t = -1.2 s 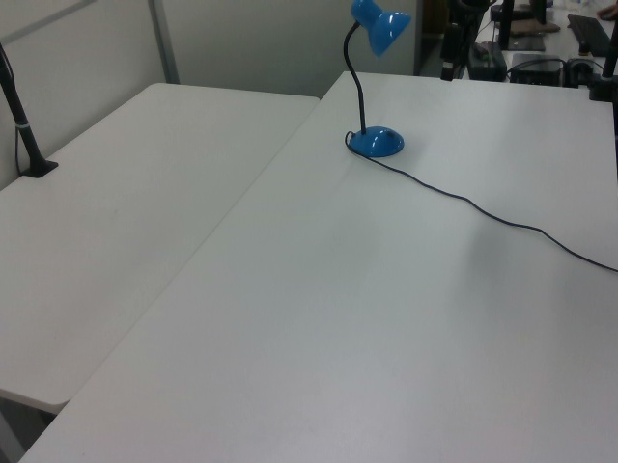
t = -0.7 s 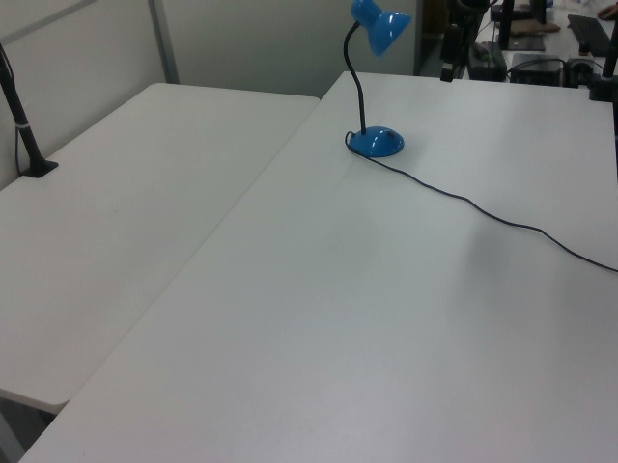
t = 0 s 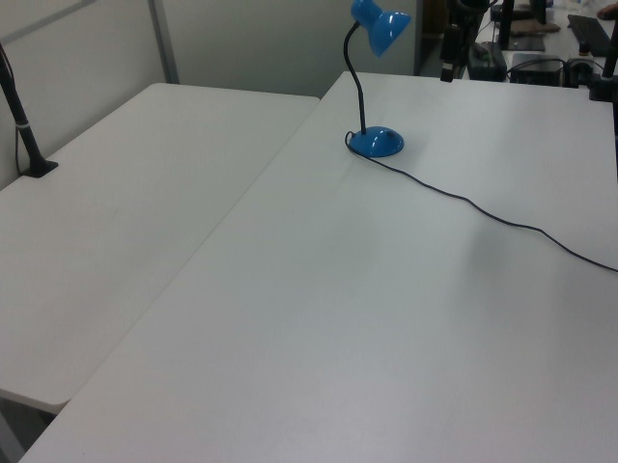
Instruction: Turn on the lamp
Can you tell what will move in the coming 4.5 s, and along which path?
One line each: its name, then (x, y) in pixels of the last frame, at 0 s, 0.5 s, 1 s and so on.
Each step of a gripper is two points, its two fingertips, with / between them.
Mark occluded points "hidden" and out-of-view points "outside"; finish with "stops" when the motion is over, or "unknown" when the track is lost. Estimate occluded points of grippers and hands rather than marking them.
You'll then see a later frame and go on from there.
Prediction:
gripper: (460, 65)/(447, 81) (456, 66)/(455, 84) (457, 88)/(455, 98) (417, 115)/(417, 116) (401, 120)/(401, 120) (392, 122)/(392, 122) (390, 129)/(390, 129) (388, 129)/(387, 129) (392, 120)/(392, 121) (427, 105)/(418, 116)

